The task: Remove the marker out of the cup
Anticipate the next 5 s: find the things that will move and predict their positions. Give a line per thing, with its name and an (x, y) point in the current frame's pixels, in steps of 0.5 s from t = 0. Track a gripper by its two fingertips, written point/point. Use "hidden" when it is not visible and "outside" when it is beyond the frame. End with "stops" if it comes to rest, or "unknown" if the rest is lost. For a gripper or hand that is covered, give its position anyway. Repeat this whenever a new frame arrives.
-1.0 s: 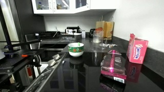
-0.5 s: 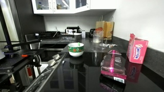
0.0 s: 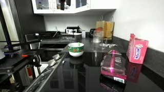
green marker: (78, 49) (78, 49) (78, 49) (77, 49) (77, 49) (77, 49) (76, 49) (76, 47) (76, 42) (74, 36) (71, 37)
gripper: (69, 6)/(63, 10) (76, 27)/(66, 27) (77, 38)/(66, 37) (81, 44)/(70, 43) (82, 46)/(73, 45) (82, 48)/(74, 46) (78, 49)/(76, 49) (78, 49)/(76, 49) (79, 43)/(77, 43) (77, 34)/(75, 34) (73, 37)/(71, 37)

